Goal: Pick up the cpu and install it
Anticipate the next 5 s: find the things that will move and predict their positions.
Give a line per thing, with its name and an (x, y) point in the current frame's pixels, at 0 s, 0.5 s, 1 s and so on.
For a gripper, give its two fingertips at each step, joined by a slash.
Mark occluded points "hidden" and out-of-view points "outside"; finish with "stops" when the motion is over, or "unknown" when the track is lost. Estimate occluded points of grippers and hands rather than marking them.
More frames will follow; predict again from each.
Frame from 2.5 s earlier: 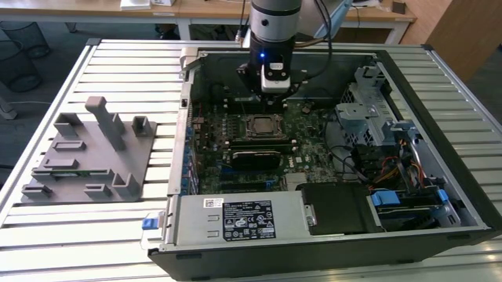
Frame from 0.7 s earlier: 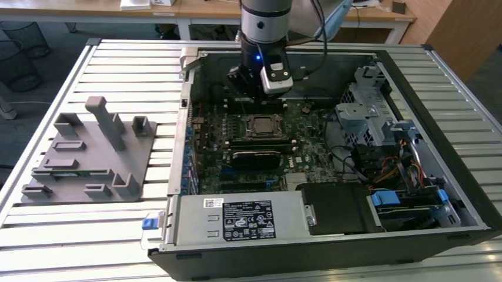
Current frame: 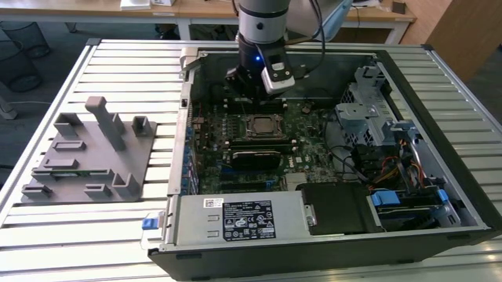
gripper: (255, 115)/(255, 115) (255, 115)/(254, 115) (246, 116)/(246, 116) (240, 116)/(240, 116) (240, 116)/(240, 116) (237, 116)/(237, 116) stops

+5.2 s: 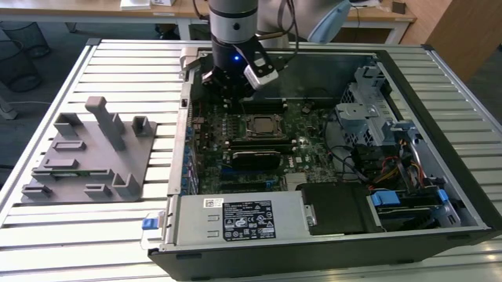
metal CPU socket lever: (242, 107) (242, 107) (242, 107) (242, 107) (242, 107) (242, 107) (243, 107) (244, 106) (246, 106) (250, 107) (254, 108)
gripper: (234, 114)/(234, 114) (234, 113)/(234, 113) (234, 111)/(233, 111) (234, 107)/(233, 107) (234, 105)/(233, 105) (234, 105)/(233, 105) (234, 105)/(234, 105) (237, 105)/(236, 105) (241, 105)/(240, 105) (247, 105)/(247, 105) (254, 105)/(254, 105)

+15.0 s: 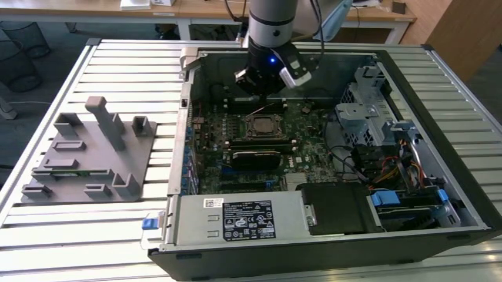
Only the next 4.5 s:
gripper: (261, 108)/(260, 108) (263, 108)/(262, 108) (263, 108)/(263, 108) (263, 108)/(263, 108) (264, 110)/(264, 110) (265, 111)/(264, 111) (266, 113)/(266, 113) stops

